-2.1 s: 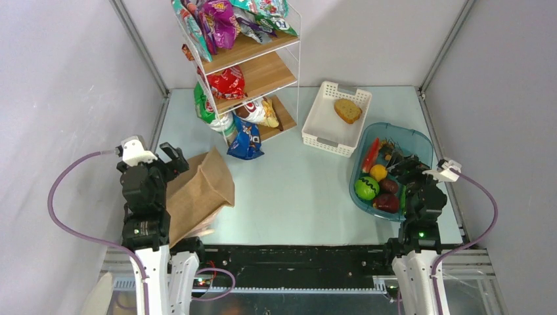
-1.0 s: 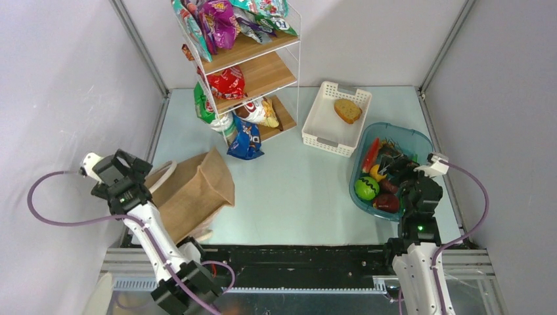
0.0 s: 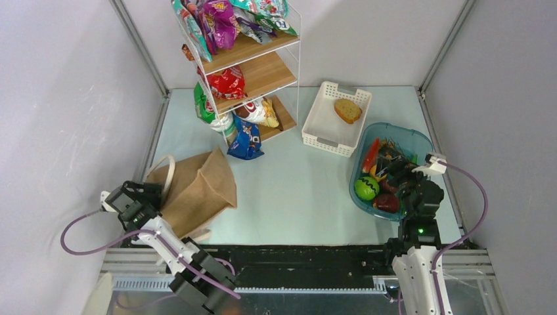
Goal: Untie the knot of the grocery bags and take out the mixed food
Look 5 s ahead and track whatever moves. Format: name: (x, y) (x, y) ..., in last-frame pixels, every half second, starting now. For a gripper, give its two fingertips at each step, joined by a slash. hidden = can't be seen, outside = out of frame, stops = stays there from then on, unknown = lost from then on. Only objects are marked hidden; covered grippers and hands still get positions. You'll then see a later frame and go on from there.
brown tote bag: (195, 194) (202, 194) (220, 195) (237, 194) (251, 190) (261, 189) stops
clear plastic bag of food: hidden hidden (198, 182) (211, 183) (238, 179) (258, 177) (254, 177) (254, 177) (254, 177) (256, 176) (260, 175)
blue snack bag: (245, 139) (245, 139) (254, 137) (257, 136) (258, 133) stops
robot's left gripper: (156, 204)/(158, 184) (165, 188)/(165, 188) (191, 170)/(191, 170) (214, 168)/(214, 168) (251, 171)/(251, 171) (268, 166)/(289, 174) (204, 150)/(232, 152) (195, 176)/(217, 172) (197, 174)/(220, 172) (200, 179)/(214, 176) (223, 173)/(223, 173)
robot's right gripper: (379, 155)/(401, 163) (379, 157)/(401, 165) (377, 159)/(399, 166) (370, 157)/(391, 162) (342, 172)/(361, 172) (317, 182)/(337, 176) (305, 176)/(328, 170) (287, 175)/(313, 167) (294, 174)/(321, 167) (300, 173)/(326, 166) (311, 170)/(336, 162)

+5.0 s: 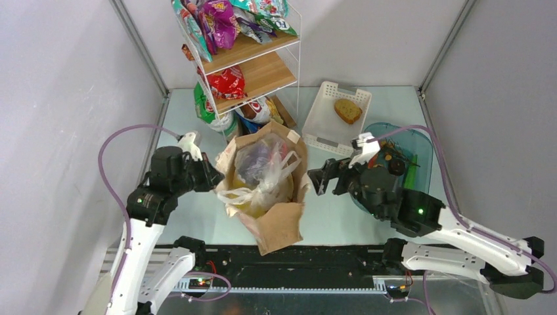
brown tote bag: (264, 187) (262, 188) (261, 189) (259, 190) (258, 190) (242, 182) (205, 183) (173, 181) (159, 183) stops
clear plastic bag of food: (260, 175) (258, 176) (257, 177) (253, 178) (258, 173) (316, 138) (335, 143) (333, 161) (330, 179) (313, 196) (312, 199)
robot's left gripper: (223, 176)/(223, 176) (230, 174)/(230, 174) (232, 171)/(232, 171) (228, 172)/(228, 172) (224, 171)/(224, 171) (194, 169)/(194, 169) (138, 164)/(138, 164) (119, 157)/(133, 144) (160, 140)/(191, 133) (199, 152)/(226, 155) (209, 149)/(234, 155)
robot's right gripper: (309, 171)/(335, 164) (278, 173)/(302, 158) (264, 177)/(285, 161) (247, 194)/(260, 180) (266, 174)/(267, 173) (325, 133)/(327, 132) (347, 139)/(349, 138) (344, 154)/(345, 153) (338, 170)/(340, 169) (310, 185)/(312, 184) (293, 188)/(317, 174)

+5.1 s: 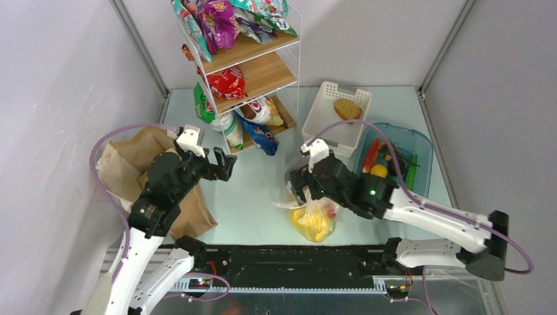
clear plastic bag of food: (312, 199) (307, 196) (307, 196) (307, 196) (307, 196) (307, 196) (307, 195) (307, 189) stops
robot's left gripper: (211, 150)/(236, 156) (261, 159)/(281, 172) (296, 164)/(315, 170) (303, 170)/(309, 172) (307, 172)/(307, 172) (308, 173)/(308, 173) (303, 168)/(303, 168) (290, 156)/(290, 156) stops
robot's right gripper: (293, 188)/(317, 174) (324, 197)/(350, 188) (331, 206)/(357, 199) (333, 206)/(358, 200) (311, 206)/(329, 198) (308, 209)/(315, 206) (312, 206)/(312, 206) (326, 203)/(326, 203) (311, 206)/(335, 195) (301, 188)/(326, 177) (309, 183)/(314, 180)

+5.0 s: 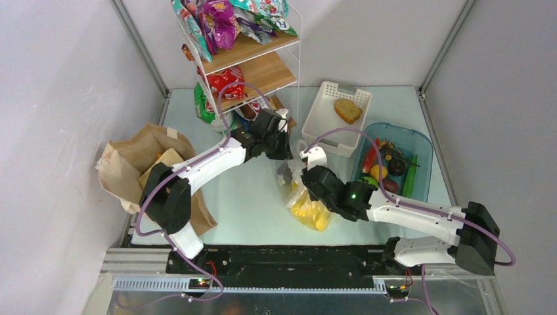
robot's left gripper: (292, 156)/(292, 156) (288, 154)/(288, 154) (277, 146)/(297, 148) (284, 160)/(305, 165) (285, 164)/(305, 169) (297, 164)/(308, 167) (298, 168)/(308, 170) (303, 169)/(303, 169) (289, 157)/(289, 157) (286, 152)/(286, 152) (287, 151)/(287, 151)
robot's right gripper: (310, 182)/(313, 181) (323, 188)/(323, 188) (326, 191)/(326, 191) (326, 191)/(326, 191) (325, 192)/(325, 192) (324, 193)/(324, 193) (323, 193)/(323, 193) (323, 193)/(323, 193) (335, 194)/(335, 194) (342, 198)/(349, 197) (329, 189)/(350, 181)

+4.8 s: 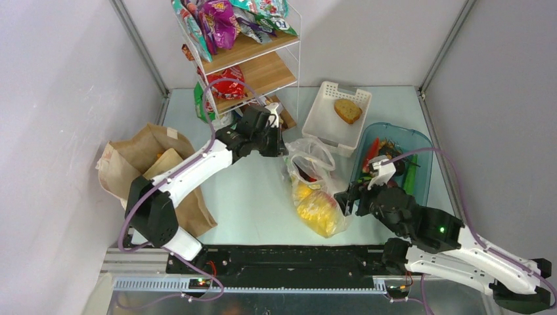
clear plastic bag of food: (316, 189) (317, 187) (315, 186) (313, 188) (316, 198) (317, 198) (317, 198) (320, 199) stops
robot's left gripper: (287, 152)/(287, 152) (287, 151)/(287, 151) (286, 151)/(286, 151) (265, 141)/(281, 141) (275, 137)/(292, 148) (298, 158)/(309, 166) (308, 164)/(308, 164) (310, 177)/(310, 177) (312, 185)/(312, 185) (313, 187)/(313, 187) (308, 175)/(312, 198)
robot's right gripper: (335, 195)/(354, 188) (323, 184)/(340, 177) (327, 180)/(327, 180) (332, 194)/(332, 194) (331, 198)/(331, 198) (331, 192)/(331, 192) (333, 188)/(333, 188) (338, 182)/(352, 174) (323, 179)/(340, 163) (311, 172)/(329, 158) (328, 168)/(328, 168)

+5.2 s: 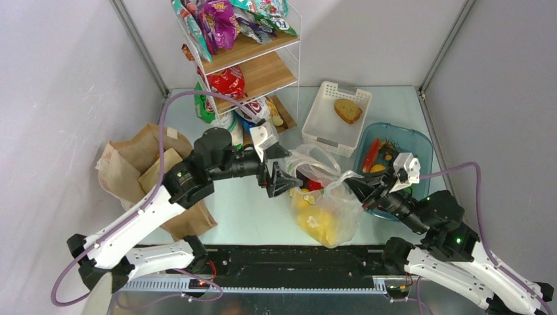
clear plastic bag of food: (325, 198) (324, 201) (324, 203) (323, 202) (319, 192) (315, 187) (312, 186) (313, 187) (312, 187) stops
robot's left gripper: (291, 155)/(302, 181) (289, 142)/(305, 164) (308, 149)/(318, 174) (312, 151)/(316, 161) (295, 134)/(295, 134) (245, 131)/(245, 131) (243, 150)/(264, 160) (264, 149)/(282, 170) (272, 163)/(278, 170) (259, 157)/(259, 157) (254, 157)/(254, 157)
robot's right gripper: (340, 174)/(340, 174) (338, 187)/(338, 187) (344, 189)/(344, 189) (344, 189)/(344, 189) (338, 172)/(338, 172) (345, 121)/(345, 121) (340, 134)/(356, 126) (353, 152)/(375, 144) (348, 164)/(367, 155) (298, 194)/(308, 178) (269, 174)/(279, 166)

